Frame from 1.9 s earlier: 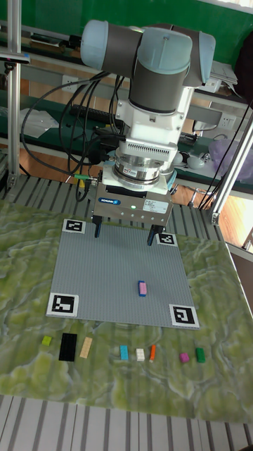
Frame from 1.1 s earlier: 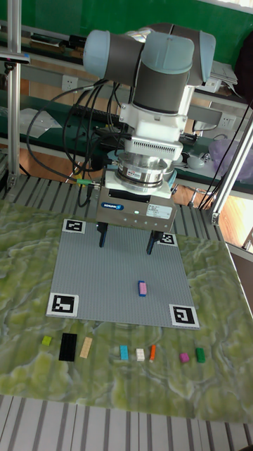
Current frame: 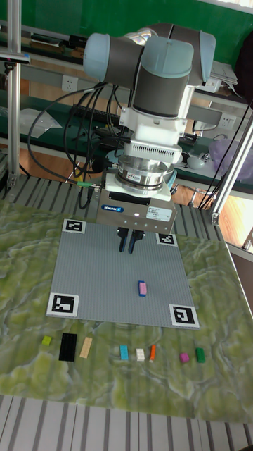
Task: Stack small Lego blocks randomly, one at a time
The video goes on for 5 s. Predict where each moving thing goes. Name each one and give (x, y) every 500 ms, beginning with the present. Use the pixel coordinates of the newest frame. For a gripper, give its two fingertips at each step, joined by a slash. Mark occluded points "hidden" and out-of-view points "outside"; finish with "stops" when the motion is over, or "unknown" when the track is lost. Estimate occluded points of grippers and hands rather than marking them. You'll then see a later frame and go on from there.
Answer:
gripper: (121, 251)/(130, 253) (125, 250)/(133, 251) (127, 249)/(134, 250) (119, 247)/(126, 248) (111, 244)/(118, 245) (119, 244)/(126, 245) (126, 255)/(132, 256) (133, 274)/(140, 275) (140, 293)/(147, 294) (142, 305)/(150, 306) (145, 319)/(153, 320)

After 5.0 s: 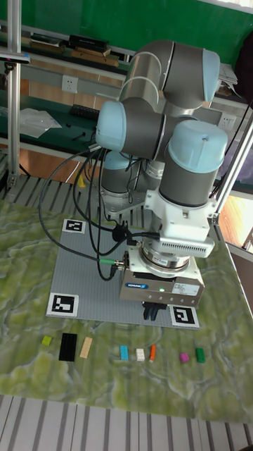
gripper: (145, 319)/(153, 320) (142, 319)/(154, 320) (152, 323)/(163, 324) (165, 328)/(174, 329) (178, 333)/(185, 335) (178, 332)/(188, 334) (179, 333)/(192, 334) (187, 340)/(200, 342) (195, 348)/(208, 350) (199, 352)/(212, 354) (197, 351)/(210, 353)

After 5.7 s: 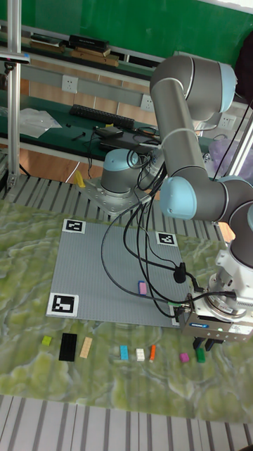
dark green Lego brick: (200, 355) (200, 355) (200, 355) (200, 355) (200, 355) (200, 355) (200, 355) (201, 355) (201, 355) (202, 354) (206, 350)
gripper: (195, 349)/(208, 351) (196, 355)/(208, 356) (196, 356)/(208, 358) (195, 357)/(208, 358) (195, 357)/(207, 359) (195, 357)/(207, 358) (195, 357)/(207, 358) (195, 357)/(207, 358) (195, 357)/(206, 358) (197, 355)/(208, 357) (200, 352)/(211, 353)

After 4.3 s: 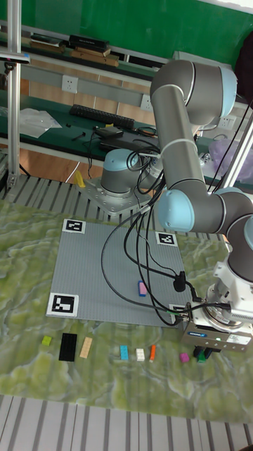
dark green Lego brick: (201, 355) (204, 352) (206, 346) (204, 335) (199, 327) (195, 319) (190, 311) (185, 305) (182, 301) (178, 298) (175, 294)
gripper: (196, 357)/(206, 358) (199, 353)/(209, 355) (200, 348)/(211, 349) (198, 336)/(209, 337) (193, 328)/(205, 329) (189, 320)/(200, 321) (184, 313)/(195, 313) (179, 308)/(190, 309) (176, 304)/(187, 305) (173, 300)/(183, 301) (170, 296)/(180, 298)

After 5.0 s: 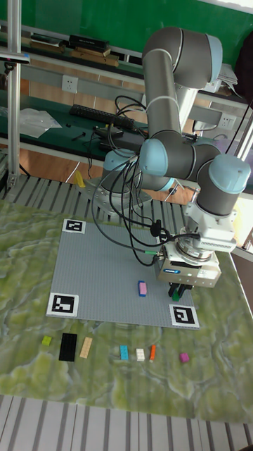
dark green Lego brick: (175, 294) (172, 293) (169, 292) stops
gripper: (170, 296)/(180, 298) (167, 295)/(176, 296) (164, 294)/(174, 295) stops

